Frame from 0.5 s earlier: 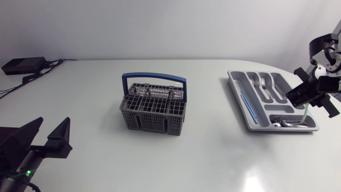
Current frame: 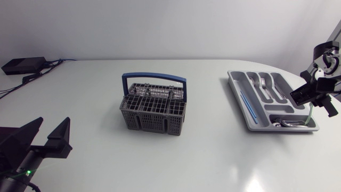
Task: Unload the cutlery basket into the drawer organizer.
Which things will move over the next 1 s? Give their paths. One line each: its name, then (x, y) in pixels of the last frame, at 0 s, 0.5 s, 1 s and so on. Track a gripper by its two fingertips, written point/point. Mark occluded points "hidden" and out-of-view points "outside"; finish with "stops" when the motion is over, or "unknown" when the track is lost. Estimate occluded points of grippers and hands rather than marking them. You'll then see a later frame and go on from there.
light green plastic spoon: (310, 111) (290, 121) (290, 121)
robot's right gripper: (313, 103)/(313, 103) (292, 111)/(290, 109) (283, 102)/(280, 88)

